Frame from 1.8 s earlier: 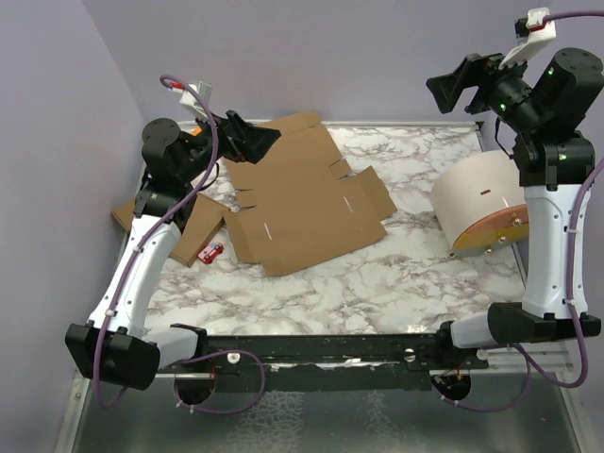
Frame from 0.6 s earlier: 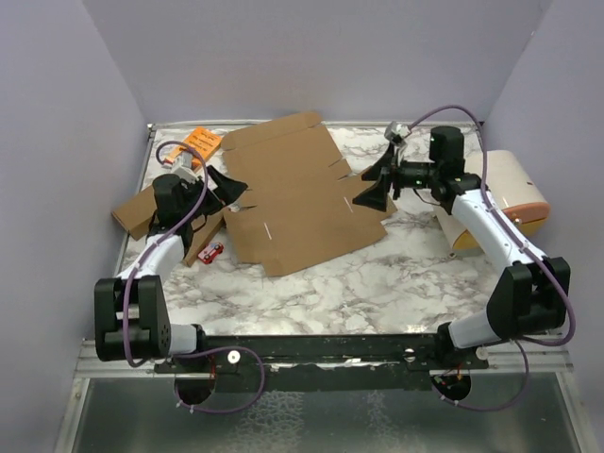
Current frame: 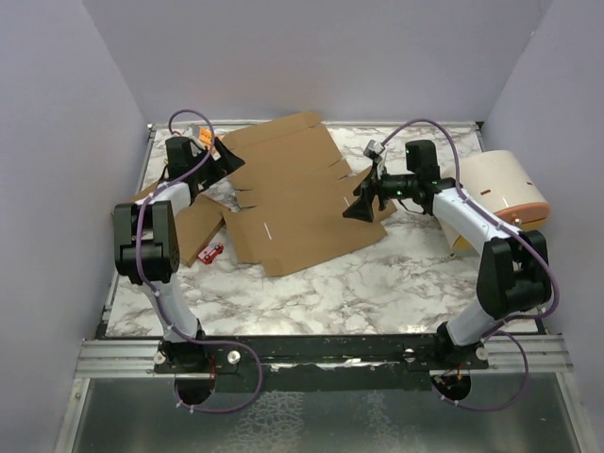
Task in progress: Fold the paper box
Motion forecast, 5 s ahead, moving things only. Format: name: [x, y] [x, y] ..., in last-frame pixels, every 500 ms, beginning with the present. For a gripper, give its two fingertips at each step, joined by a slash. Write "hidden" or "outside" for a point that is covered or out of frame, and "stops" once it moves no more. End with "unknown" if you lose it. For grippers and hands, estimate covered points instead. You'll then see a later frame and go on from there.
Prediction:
robot's left gripper: [223, 173]/[242, 161] [227, 173]/[241, 164] [237, 169]/[237, 169] [236, 156]/[236, 156] [239, 156]/[240, 156] [247, 158]/[247, 158] [248, 159]/[248, 159] [249, 160]/[249, 160] [249, 160]/[249, 160] [247, 160]/[250, 161] [207, 118]/[234, 129]
robot's right gripper: [344, 213]/[354, 193] [343, 217]/[353, 197] [343, 217]/[353, 196] [344, 217]/[350, 196] [360, 164]/[369, 141] [358, 149]/[366, 136] [356, 145]/[365, 131] [352, 140]/[357, 128] [352, 139]/[354, 134] [354, 136]/[354, 135] [360, 120]/[360, 119]

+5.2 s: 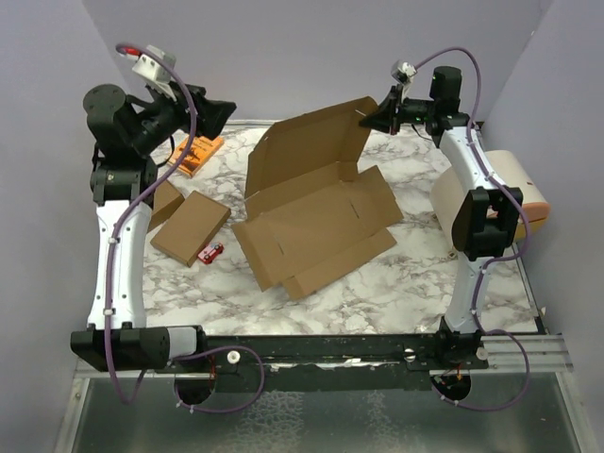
unfolded brown cardboard box: [314, 201] [315, 202] [317, 203] [320, 201] [316, 179] [323, 170] [325, 171] [327, 171] [332, 177] stops
robot's left gripper: [207, 89]/[234, 103] [273, 94]/[299, 112] [278, 121]/[294, 132] [284, 139]/[284, 139] [252, 136]/[252, 136] [262, 133]/[262, 133] [264, 136]/[264, 136] [265, 133]/[265, 134] [266, 135]/[266, 135] [258, 142]/[265, 153] [259, 140]/[263, 147]
robot's right gripper: [360, 123]/[361, 122] [361, 124]/[361, 123] [360, 126]/[360, 125] [360, 126]/[360, 125] [358, 136]/[361, 118] [358, 126]/[362, 105] [360, 122]/[363, 98] [366, 105]/[372, 80] [366, 103]/[367, 99] [366, 104]/[366, 103] [365, 106]/[365, 105]

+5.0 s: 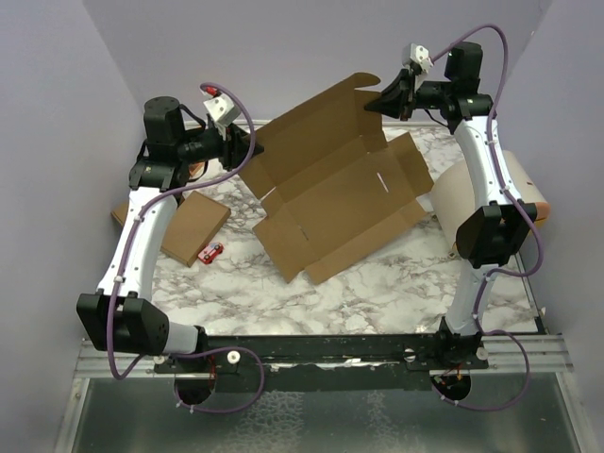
unfolded brown cardboard box: [333, 180] [332, 177] [322, 167] [317, 152] [308, 141] [311, 137] [311, 136] [317, 142] [335, 134] [338, 142] [338, 142]
robot's left gripper: [259, 141]/[263, 147] [261, 142]/[261, 143] [250, 141]/[250, 141] [239, 138]/[239, 138] [236, 137]/[236, 137] [240, 139]/[240, 139] [240, 139]/[240, 139] [241, 140]/[241, 141] [245, 123]/[246, 123] stops
robot's right gripper: [365, 106]/[365, 105] [365, 110]/[366, 101] [380, 127]/[390, 99] [387, 133]/[402, 110] [386, 130]/[392, 97] [360, 113]/[366, 84] [356, 116]/[359, 102] [381, 104]/[386, 84] [407, 75]/[409, 69] [407, 100]/[409, 92] [402, 117]/[405, 105]

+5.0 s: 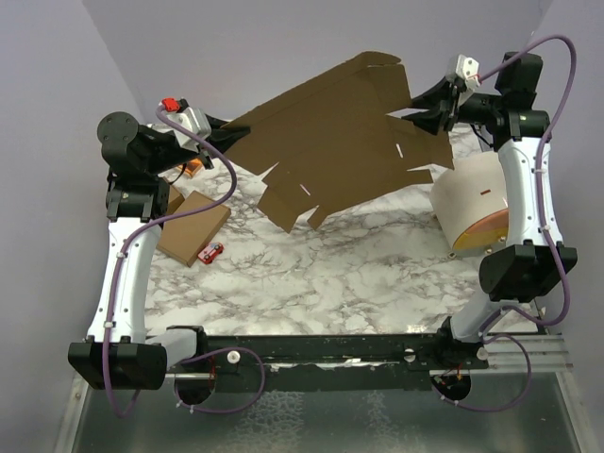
unfolded brown cardboard box: [338, 142] [342, 143] [342, 143] [340, 143] [337, 143] [307, 115] [276, 72] [290, 72] [312, 87] stops
robot's left gripper: [249, 126]/[249, 126] [251, 128]/[251, 128] [252, 127]/[252, 127] [252, 128]/[252, 129] [245, 124]/[245, 124] [221, 110]/[221, 110] [202, 99]/[203, 99] [203, 93]/[203, 93] [206, 96]/[207, 96] stops
robot's right gripper: [402, 117]/[405, 105] [397, 126]/[399, 111] [391, 135]/[392, 119] [384, 134]/[384, 128] [383, 140]/[383, 125] [427, 114]/[441, 81] [444, 87]/[452, 81] [450, 68]/[459, 65] [440, 80]/[445, 74] [446, 97]/[453, 88] [444, 112]/[455, 91]

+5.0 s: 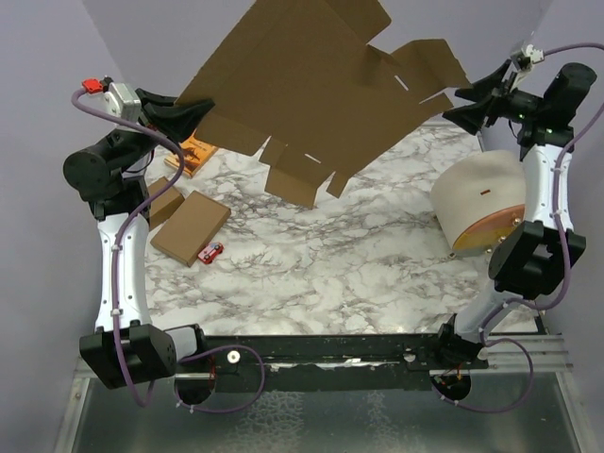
unfolded brown cardboard box: [313, 91] [318, 111] [333, 130] [333, 132] [332, 131] [332, 131] [331, 130] [332, 131] [332, 128] [334, 128] [294, 121]
robot's left gripper: [210, 98]/[210, 98] [226, 109]/[226, 109] [241, 119]/[241, 119] [243, 117]/[246, 126] [242, 118]/[248, 134] [246, 123]/[246, 124] [247, 123]/[247, 123] [240, 125]/[246, 144] [257, 131]/[262, 146] [263, 128]/[264, 129] [232, 117]/[232, 117]
robot's right gripper: [444, 112]/[455, 92] [417, 108]/[422, 64] [387, 101]/[389, 66] [383, 89]/[383, 87] [384, 90]/[384, 88] [384, 91]/[384, 89] [383, 92]/[383, 90] [384, 91]/[384, 89] [385, 90]/[385, 88] [385, 91]/[385, 90] [389, 101]/[392, 71]

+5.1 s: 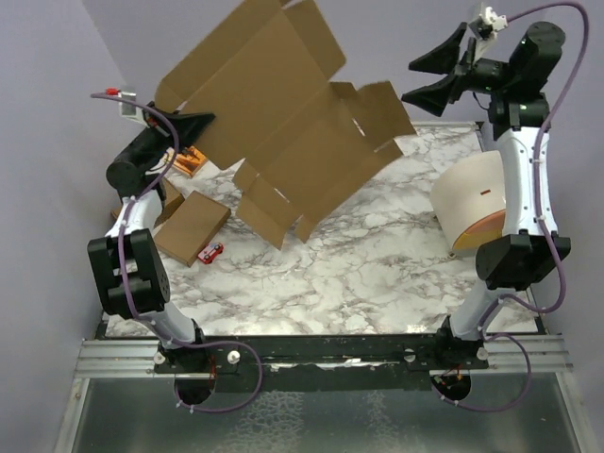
unfolded brown cardboard box: [283, 119] [263, 95] [265, 88] [267, 84] [267, 81] [266, 81] [265, 77] [263, 70] [268, 73] [272, 75] [274, 74]
robot's left gripper: [212, 111]/[212, 111] [196, 101]/[196, 101] [189, 86]/[189, 86] [188, 85]/[188, 85] [186, 83]/[186, 83] [186, 83]/[186, 83] [185, 82]/[185, 82] [187, 79]/[188, 80] stops
robot's right gripper: [404, 94]/[410, 65] [428, 96]/[431, 94] [422, 96]/[424, 94] [417, 105]/[419, 102] [414, 96]/[415, 95] [407, 119]/[407, 117] [400, 123]/[401, 116] [399, 118]/[400, 110] [407, 131]/[408, 116] [448, 115]/[452, 104] [438, 100]/[440, 96]

